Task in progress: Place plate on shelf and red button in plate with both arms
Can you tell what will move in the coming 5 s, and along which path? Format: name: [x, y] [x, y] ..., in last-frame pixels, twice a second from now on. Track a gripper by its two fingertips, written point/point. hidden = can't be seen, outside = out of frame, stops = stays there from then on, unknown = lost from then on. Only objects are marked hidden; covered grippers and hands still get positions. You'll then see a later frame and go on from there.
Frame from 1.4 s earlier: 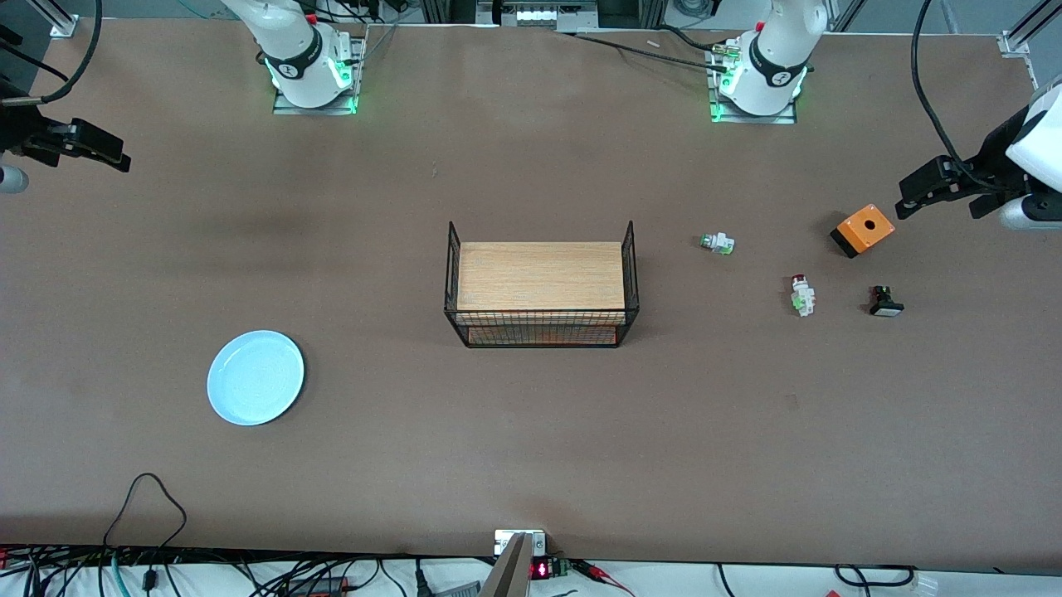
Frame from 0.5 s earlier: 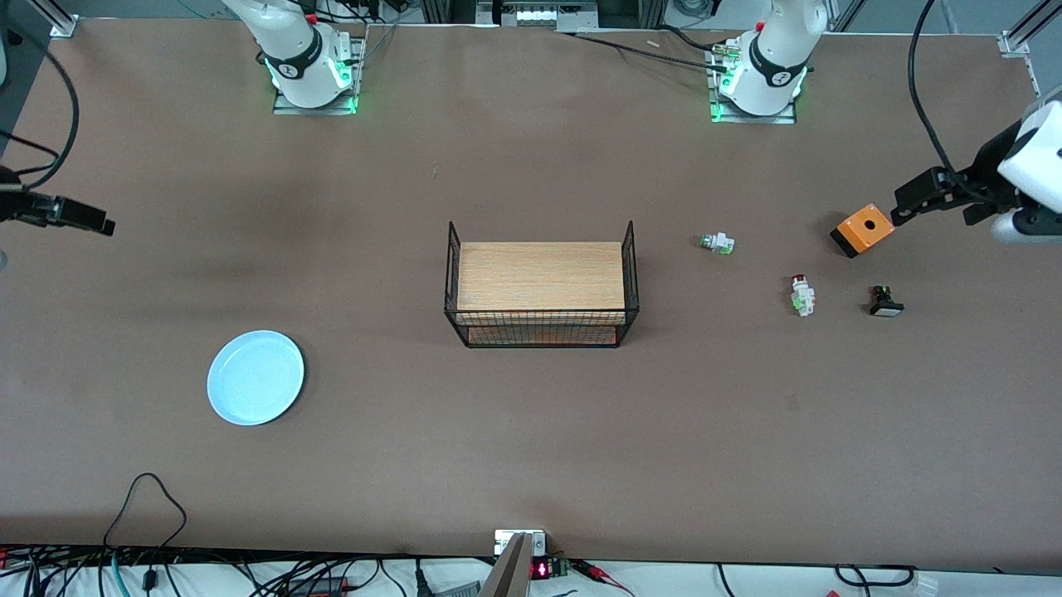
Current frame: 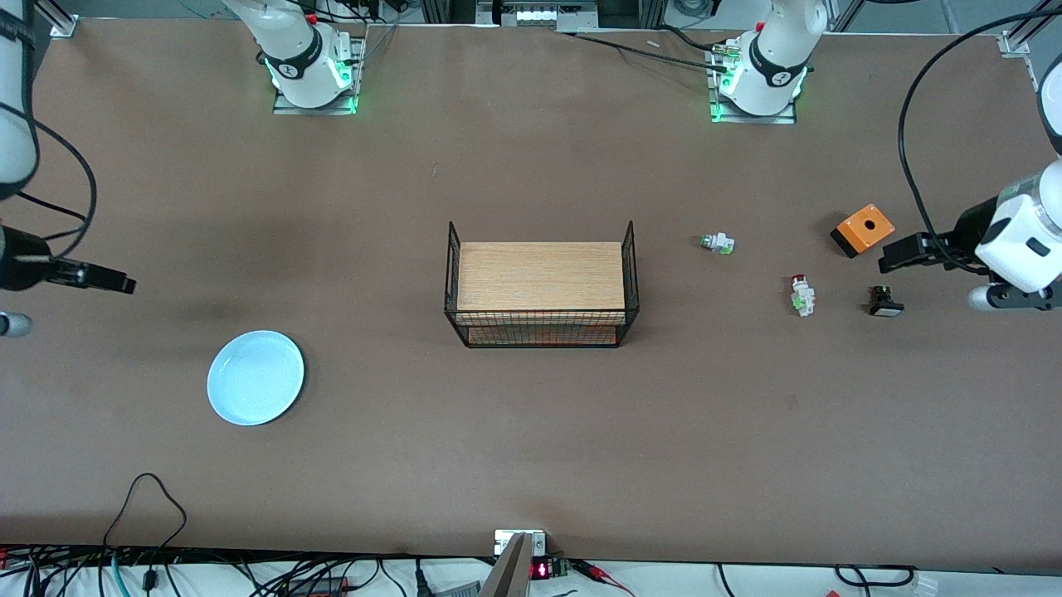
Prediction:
light blue plate: [256, 378] [256, 378] [256, 378] [255, 377] [254, 373] [253, 369] [249, 354] [228, 308] [261, 257] [334, 240] [411, 226]
red button with white body: [801, 295] [801, 295] [801, 295] [803, 295] [814, 296] [825, 296] [852, 299] [887, 305] [897, 303] [884, 293] [853, 284]
robot's left gripper: [883, 267]/[943, 264] [865, 297]/[919, 294] [817, 326]/[863, 324] [791, 307]/[833, 306] [790, 296]/[818, 295] [799, 295]/[814, 296] [842, 295]/[860, 296] [877, 302]/[896, 302] [887, 299]/[907, 299] [871, 290]/[892, 290] [849, 280]/[870, 280]
robot's right gripper: [75, 278]/[129, 287] [122, 315]/[169, 323] [166, 345]/[203, 356] [191, 360]/[225, 371] [201, 371]/[225, 374] [205, 367]/[208, 367] [202, 344]/[203, 344] [178, 291]/[178, 291] [203, 228]/[204, 228] [283, 202]/[284, 203] [369, 185]/[370, 186]

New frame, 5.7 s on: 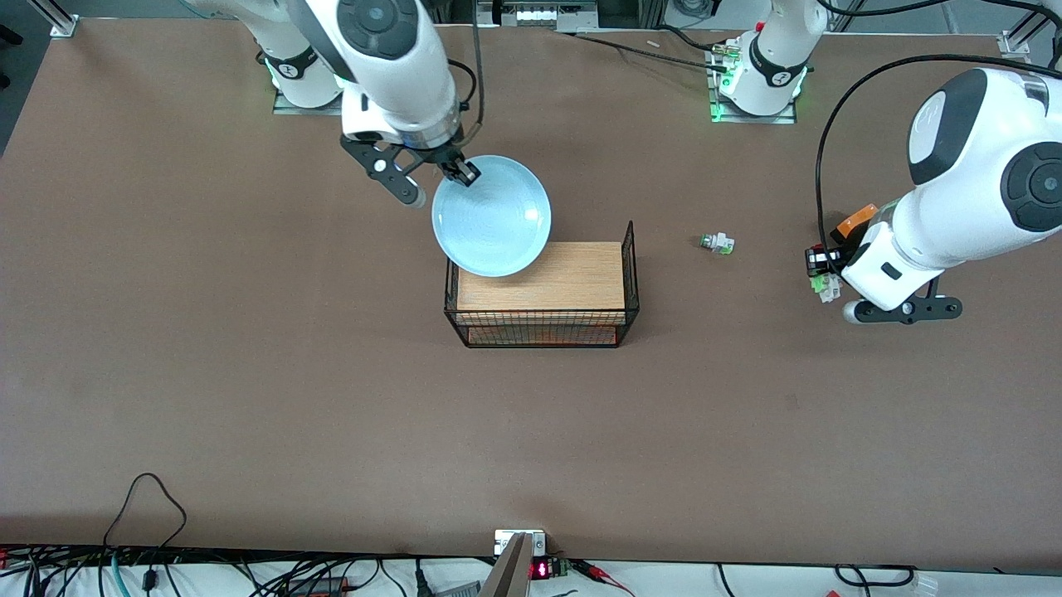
light blue plate: [491, 216] [521, 239] [542, 256] [548, 265] stops
red button with white body: [823, 275] [821, 272] [827, 273] [817, 267] [771, 251] [724, 234] hidden hidden hidden hidden hidden
robot's left gripper: [812, 272]/[833, 270] [810, 269]/[831, 268] [815, 270]/[836, 269] [803, 265]/[825, 263] [768, 252]/[789, 249] [707, 228]/[728, 224] [619, 218]/[639, 214] [585, 239]/[604, 236] [580, 245]/[599, 243] [547, 257]/[565, 256] [544, 261]/[563, 260]
robot's right gripper: [451, 174]/[452, 174] [486, 197]/[486, 198] [510, 218]/[511, 218] [514, 230]/[515, 231] [506, 237]/[517, 249] [500, 219]/[520, 240] [486, 194]/[518, 230] [424, 198]/[469, 234] [290, 214]/[347, 244] [149, 226]/[217, 244] [67, 199]/[135, 215]

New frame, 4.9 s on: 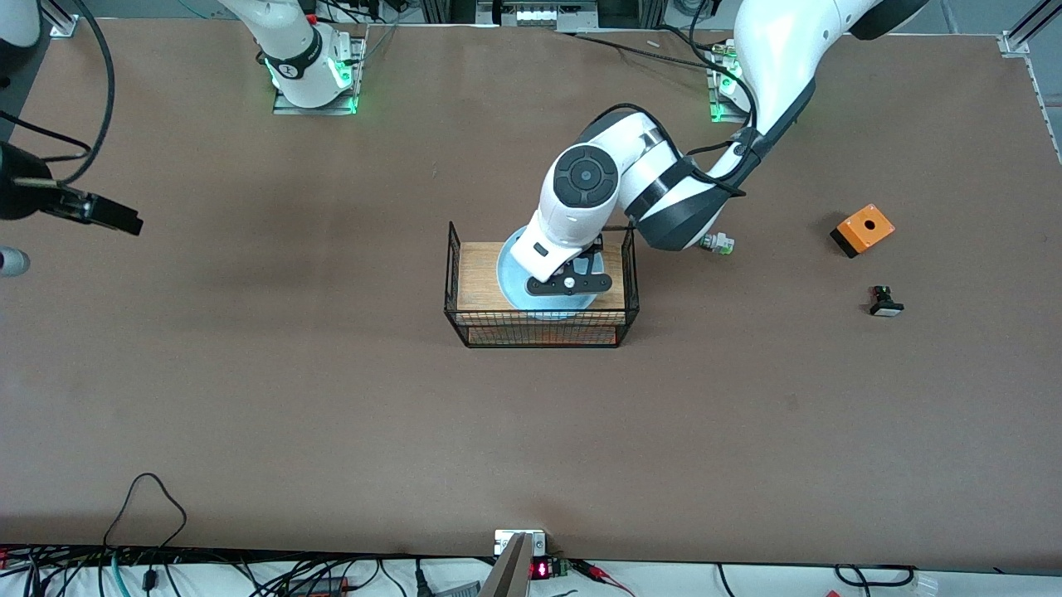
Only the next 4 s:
robot's left gripper: [545, 261]/[562, 260] [550, 276]/[590, 272] [615, 275]/[674, 265] [788, 315]/[850, 305] [907, 329]/[973, 318] [908, 316]/[976, 313] [890, 270]/[963, 270] [886, 250]/[956, 251] [889, 232]/[960, 232]
robot's right gripper: [69, 209]/[136, 225] [75, 174]/[144, 190] [98, 207]/[162, 222] [110, 196]/[171, 209] [103, 184]/[162, 199] [69, 189]/[132, 194] [79, 189]/[142, 192] [76, 190]/[139, 193] [69, 190]/[133, 194]

